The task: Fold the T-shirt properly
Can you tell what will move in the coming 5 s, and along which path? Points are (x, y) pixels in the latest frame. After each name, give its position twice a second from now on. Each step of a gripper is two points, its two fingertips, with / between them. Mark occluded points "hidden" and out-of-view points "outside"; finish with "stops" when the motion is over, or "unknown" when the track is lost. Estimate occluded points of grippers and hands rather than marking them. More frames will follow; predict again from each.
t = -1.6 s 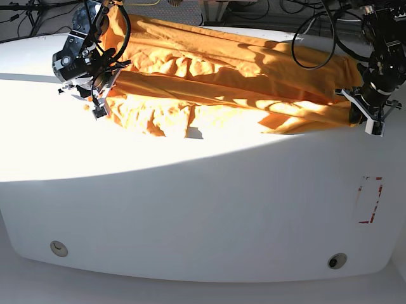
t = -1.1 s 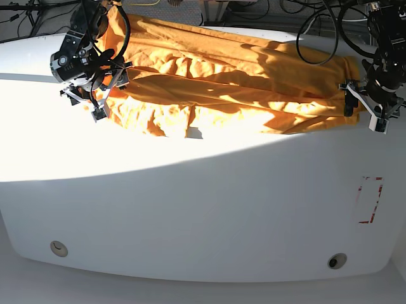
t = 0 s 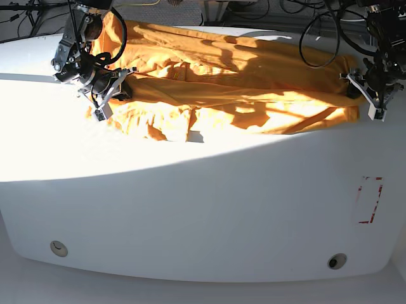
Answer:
orange T-shirt: (212, 82) (206, 97) (200, 108) stops
robot's left gripper: (366, 103)/(352, 101) (352, 124)/(338, 122) (349, 136)/(335, 133) (353, 145)/(338, 142) (352, 142)/(338, 138) (352, 142)/(338, 138) (352, 142)/(337, 138) (352, 141)/(337, 137) (351, 138)/(336, 135) (350, 133)/(335, 129) (350, 134)/(335, 131)
robot's right gripper: (128, 95)/(126, 95) (115, 121)/(113, 121) (109, 132)/(88, 137) (107, 157)/(81, 160) (113, 156)/(98, 158) (111, 167)/(108, 167) (105, 163)/(103, 163) (124, 128)/(122, 128) (161, 90)/(159, 92) (163, 84)/(142, 100) (141, 121)/(118, 128)

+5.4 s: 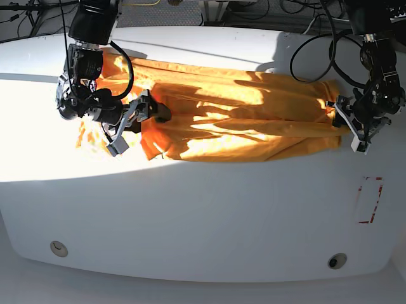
orange T-shirt: (200, 109) (200, 109) (200, 109) (200, 109) (202, 113) (203, 115) (203, 113) (202, 112) (195, 113) (176, 113) (167, 113)
robot's left gripper: (350, 134)/(335, 131) (350, 134)/(335, 131) (353, 145)/(338, 142) (367, 142)/(351, 139) (371, 125)/(347, 124) (347, 117)/(327, 118) (333, 125)/(317, 126) (320, 125)/(318, 125) (306, 147)/(304, 145) (242, 145)/(239, 143) (218, 141)/(215, 139)
robot's right gripper: (163, 124)/(141, 131) (206, 98)/(188, 111) (169, 113)/(149, 129) (140, 110)/(137, 112) (134, 111)/(128, 114) stops

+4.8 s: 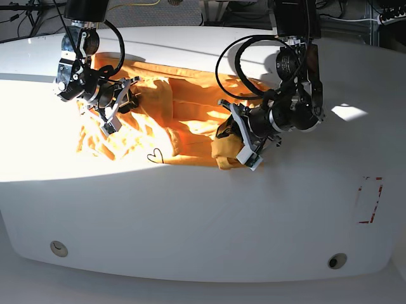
robot's left gripper: (224, 145)/(221, 143) (214, 149)/(211, 148) (181, 151)/(166, 137) (217, 164)/(202, 153) (224, 155)/(208, 145) (182, 156)/(167, 145) (153, 180)/(139, 168) (204, 168)/(194, 160) (226, 142)/(224, 141) (234, 132)/(232, 131) (240, 134)/(238, 133)
robot's right gripper: (135, 108)/(128, 111) (135, 108)/(128, 111) (135, 109)/(128, 112) (133, 111)/(126, 115) (136, 112)/(129, 115) (138, 112)/(131, 115) (138, 113)/(131, 116) (137, 113)/(131, 116) (138, 113)/(131, 116) (134, 129)/(125, 134) (90, 140)/(57, 137)

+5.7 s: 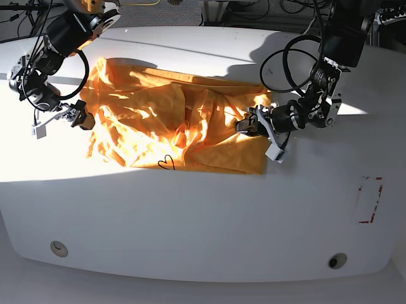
orange T-shirt: (174, 121) (178, 122) (181, 123) (182, 128) (183, 133) (184, 138) (183, 136) (183, 134) (193, 138) (202, 143) (205, 142)
robot's left gripper: (245, 135)/(243, 134) (245, 135)/(243, 134) (245, 134)/(243, 134) (240, 138)/(238, 138) (223, 140)/(221, 140) (211, 138)/(209, 138) (208, 137)/(206, 136) (208, 136)/(206, 136) (209, 139)/(203, 136) (228, 157)/(213, 152) (252, 176)/(238, 172)
robot's right gripper: (89, 130)/(69, 118) (121, 134)/(102, 126) (139, 136)/(123, 132) (127, 132)/(125, 133) (157, 149)/(155, 150) (198, 159)/(196, 160) (187, 157)/(185, 158) (188, 154)/(186, 156) (205, 152)/(179, 173) (221, 147)/(195, 172) (217, 152)/(191, 177)

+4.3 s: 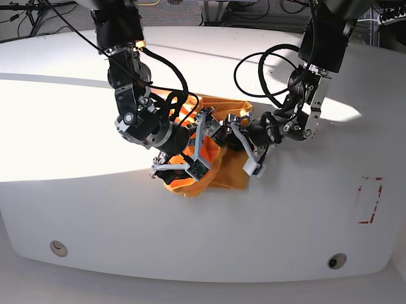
orange T-shirt: (201, 143) (204, 142) (207, 141) (207, 141) (211, 143) (210, 143) (209, 142) (213, 143) stops
robot's left gripper: (226, 152)/(212, 147) (237, 168)/(222, 165) (303, 176)/(290, 173) (366, 174)/(353, 174) (378, 164)/(366, 164) (384, 165)/(371, 165) (381, 163)/(368, 163) (378, 162)/(365, 162) stops
robot's right gripper: (223, 148)/(197, 173) (223, 148)/(197, 174) (201, 160)/(172, 182) (194, 143)/(166, 160) (252, 121)/(228, 139) (256, 135)/(231, 160) (199, 142)/(174, 159) (250, 110)/(227, 131) (265, 127)/(242, 151) (219, 136)/(196, 158) (219, 130)/(196, 148)

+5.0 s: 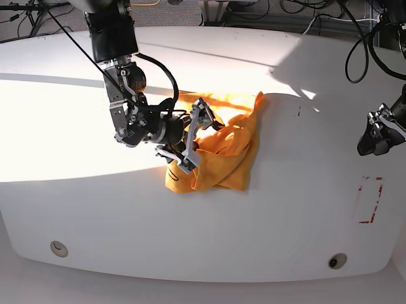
robot's left gripper: (377, 160)/(365, 160) (375, 158)/(362, 158) (363, 163)/(348, 160) (348, 153)/(333, 147) (349, 149)/(334, 143) (390, 161)/(375, 159) (402, 164)/(387, 163) (404, 163)/(389, 162) outside/(404, 166) (325, 157)/(311, 151) (246, 124)/(240, 120)
robot's right gripper: (219, 130)/(196, 148) (268, 173)/(245, 191) (244, 184)/(220, 206) (226, 146)/(203, 166) (271, 138)/(248, 156) (292, 145)/(271, 162) (262, 145)/(240, 163) (275, 104)/(255, 120) (280, 114)/(260, 133) (203, 162)/(191, 171) (190, 188)/(188, 189)

